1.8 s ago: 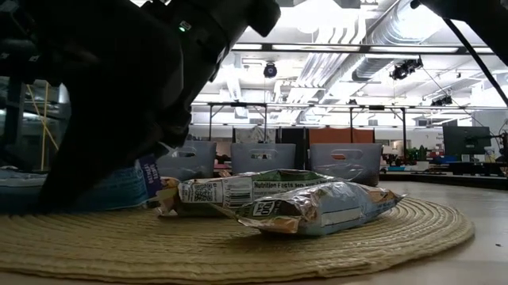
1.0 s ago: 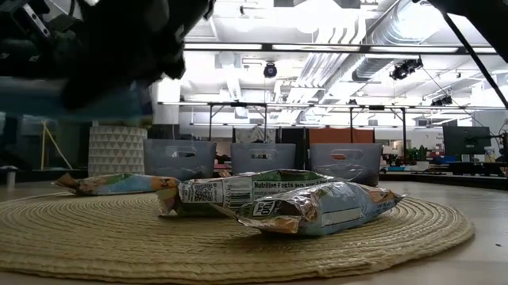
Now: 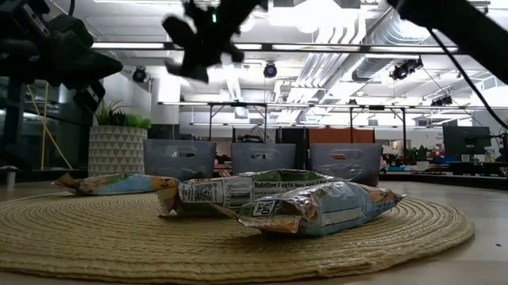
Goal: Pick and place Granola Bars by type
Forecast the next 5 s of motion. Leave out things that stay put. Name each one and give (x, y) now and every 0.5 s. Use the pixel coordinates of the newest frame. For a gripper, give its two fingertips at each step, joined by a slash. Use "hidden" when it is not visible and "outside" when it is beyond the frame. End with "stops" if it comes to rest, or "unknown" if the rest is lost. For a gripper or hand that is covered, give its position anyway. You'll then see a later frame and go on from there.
blue wrapped snack bar: (187, 70) (173, 132) (183, 154) hidden hidden hidden hidden hidden hidden hidden hidden
robot's right gripper: (182, 72)/(187, 73) (169, 128)/(174, 130) (182, 150)/(188, 151) (177, 134)/(189, 136) (194, 78)/(202, 83) (245, 108)/(244, 112) (282, 160)/(279, 164) (270, 164)/(263, 166) (256, 175)/(248, 172) (266, 193)/(260, 190) (262, 193)/(258, 190)

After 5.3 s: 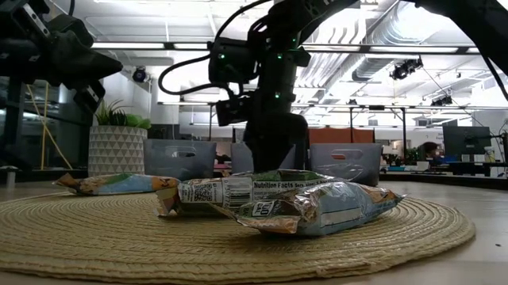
light blue granola bar: (260, 181) (257, 181) (254, 180) (254, 180) (254, 180) (255, 180) (256, 180) (236, 157) (215, 112) (211, 57) (229, 20)
robot's right gripper: (261, 193)/(259, 191) (250, 176)/(250, 175) (254, 159)/(253, 158) (260, 165)/(258, 164) (278, 186)/(273, 185) (276, 190)/(273, 189) (275, 189)/(273, 189) (255, 172)/(255, 172) (213, 120)/(214, 122) (207, 57)/(209, 62) (237, 29)/(237, 34)

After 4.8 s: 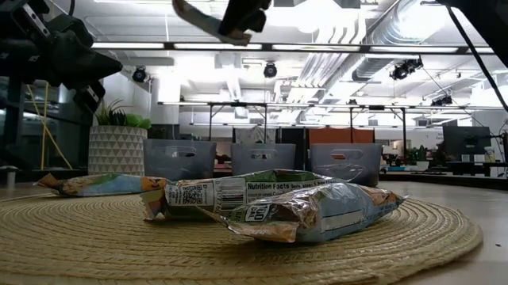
light blue granola bar: (210, 24) (249, 17) (255, 28) (266, 71) (256, 119) (259, 143) hidden hidden hidden hidden hidden
robot's right gripper: (222, 34)/(222, 39) (265, 24)/(266, 28) (254, 42)/(257, 45) (263, 77)/(267, 79) (260, 128)/(264, 128) (267, 152)/(271, 153) (269, 158)/(275, 159) (265, 156)/(272, 157) (234, 96)/(238, 103) outside outside

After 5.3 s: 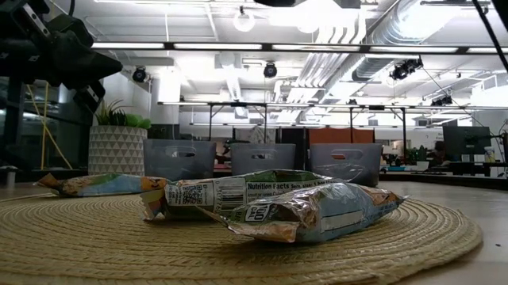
green granola bar with nutrition label: (245, 196) (245, 196) (245, 196) (245, 196) (245, 196) (245, 196) (245, 196) (245, 196) (242, 197) (232, 199) (228, 200)
robot's right gripper: outside (262, 66)/(274, 82) (256, 146)/(270, 154) (237, 168)/(256, 177) (234, 171)/(249, 177) (236, 173)/(251, 177) (238, 184)/(254, 186) (239, 198)/(255, 198) (245, 201)/(255, 200) (232, 197)/(239, 198) (216, 158)/(222, 161)

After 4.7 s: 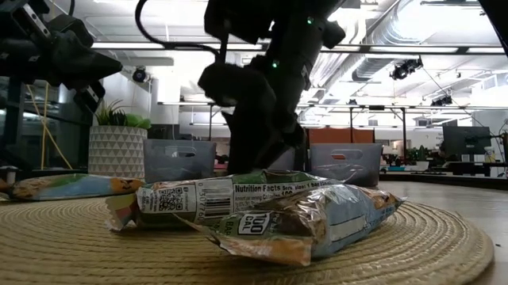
light blue granola bar: hidden (225, 112) (223, 46) (235, 8) (244, 21) (247, 93) (258, 137) hidden hidden hidden hidden
robot's right gripper: (228, 186)/(234, 187) (200, 128)/(206, 133) (185, 27)/(191, 35) outside (231, 2)/(236, 4) (236, 80)/(240, 82) (247, 136)/(252, 137) (253, 142)/(257, 143) (252, 142)/(258, 144) (239, 132)/(245, 136) (200, 67)/(203, 76)

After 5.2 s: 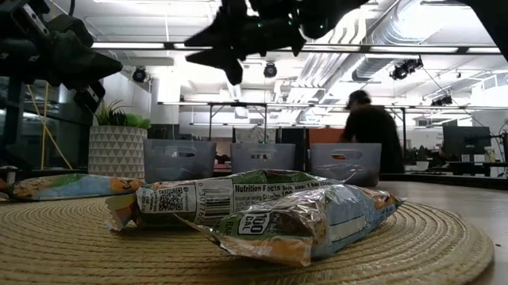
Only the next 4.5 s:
robot's right gripper: (185, 44)/(187, 56) outside/(160, 13) outside/(169, 13) outside/(217, 4) (252, 26)/(229, 58) (255, 125)/(234, 138) (263, 153)/(241, 162) (272, 195)/(250, 194) (282, 210)/(259, 205) (279, 219)/(262, 213)

